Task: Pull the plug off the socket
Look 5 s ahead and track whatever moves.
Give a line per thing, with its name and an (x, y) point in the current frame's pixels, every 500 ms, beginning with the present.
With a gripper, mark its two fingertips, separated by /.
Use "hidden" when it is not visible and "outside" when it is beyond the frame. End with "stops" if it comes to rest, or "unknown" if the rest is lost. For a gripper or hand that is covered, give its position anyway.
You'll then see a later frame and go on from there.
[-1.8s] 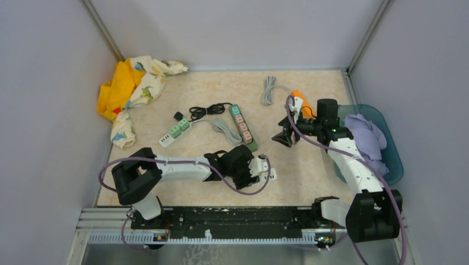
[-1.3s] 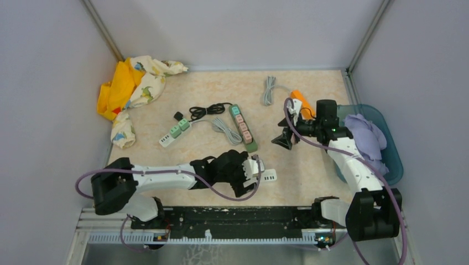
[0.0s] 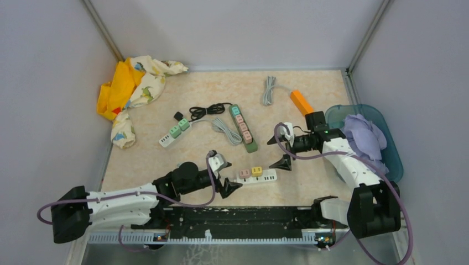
robot's left gripper: (232, 165)/(242, 183) (233, 171)/(242, 189) (231, 172)/(239, 190) (232, 169)/(240, 187) (240, 166)/(246, 180) (245, 169)/(248, 177) (247, 171)/(248, 177) stops
robot's right gripper: (269, 166)/(267, 144) (260, 174)/(255, 152) (254, 178)/(250, 163) (254, 175)/(253, 170) stops

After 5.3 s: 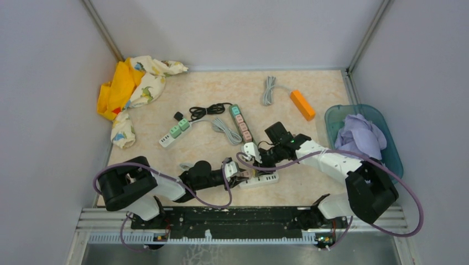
yellow plug: (256, 173) (256, 173) (256, 170) (260, 160) (268, 147) (276, 133) hidden hidden hidden (303, 138) (305, 138)
robot's left gripper: (247, 173)/(249, 178) (248, 174)/(249, 179) (248, 174)/(249, 179) (248, 174)/(249, 179) (249, 174)/(250, 179) (243, 172)/(248, 187) (240, 169)/(248, 185) (235, 156)/(245, 168) (227, 114)/(241, 111) (228, 91)/(244, 82) (232, 90)/(248, 83)
robot's right gripper: (255, 174)/(254, 168) (254, 176)/(252, 170) (254, 171)/(253, 166) (257, 165)/(256, 160) (267, 140)/(268, 135) (273, 133)/(276, 129) (277, 131)/(280, 127) (291, 128)/(295, 126) (297, 130)/(308, 125) (292, 128)/(306, 122) (279, 134)/(291, 125)

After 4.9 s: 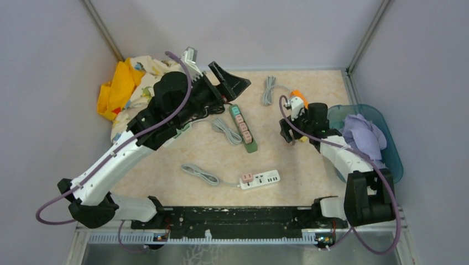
robot's left gripper: (232, 89)/(248, 81) (224, 135)/(240, 143) (217, 153)/(229, 166) (216, 157)/(227, 169) (215, 158)/(227, 171) (216, 158)/(227, 172) (218, 157)/(228, 174) (228, 168)/(235, 188) (238, 170)/(243, 189) (245, 173)/(248, 188) (247, 176)/(249, 185)
robot's right gripper: (281, 133)/(294, 124) (270, 143)/(277, 130) (261, 158)/(263, 143) (256, 169)/(255, 153) (253, 175)/(250, 159) (249, 181)/(245, 166) (245, 182)/(243, 176) (247, 177)/(246, 171) stops

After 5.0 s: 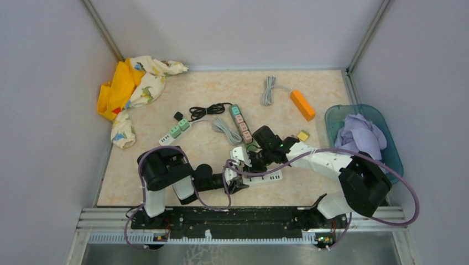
robot's left gripper: (247, 176)/(249, 185) (247, 175)/(250, 185) (247, 175)/(250, 185) (246, 176)/(249, 187) (246, 177)/(249, 187) (246, 177)/(249, 187) (245, 176)/(248, 186) (245, 168)/(251, 185) (240, 167)/(246, 182) (234, 164)/(244, 179) (232, 165)/(242, 179)
robot's right gripper: (247, 176)/(246, 171) (247, 177)/(246, 171) (249, 174)/(248, 169) (244, 176)/(243, 171) (247, 175)/(246, 170) (252, 170)/(251, 165) (260, 156)/(260, 151) (265, 146)/(266, 141) (269, 139)/(271, 134) (274, 135)/(277, 130) (288, 128)/(293, 125)

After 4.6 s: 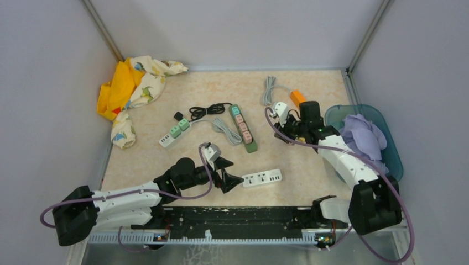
white power strip: (262, 178) (262, 178) (262, 178) (262, 178) (262, 178) (262, 178) (262, 178) (262, 178) (262, 178) (262, 176) (263, 168)
robot's left gripper: (234, 164)/(244, 179) (232, 165)/(242, 179) (229, 165)/(240, 179) (228, 166)/(238, 179) (226, 163)/(239, 173) (220, 161)/(235, 169) (203, 135)/(222, 146) (185, 137)/(205, 148) (178, 133)/(199, 143) stops
robot's right gripper: (276, 134)/(279, 129) (290, 128)/(294, 124) (292, 127)/(301, 122) (282, 131)/(289, 125) (268, 148)/(271, 137) (260, 174)/(256, 153) (254, 187)/(247, 166) (251, 194)/(244, 174) (251, 187)/(247, 177) (250, 185)/(247, 174) (249, 177)/(246, 166)

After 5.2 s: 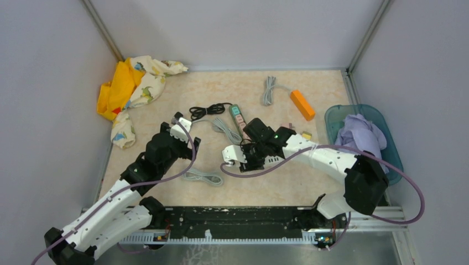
white power strip: (264, 161) hidden hidden hidden hidden (284, 76) (284, 98) (289, 107) stops
robot's right gripper: (248, 169)/(245, 158) (245, 146)/(242, 134) (245, 123)/(243, 110) (250, 86)/(252, 72) (263, 60)/(268, 48) (269, 68)/(275, 58) (272, 96)/(277, 88) (277, 105)/(283, 98) (275, 105)/(285, 95) (270, 103)/(281, 92) (263, 113)/(273, 97)

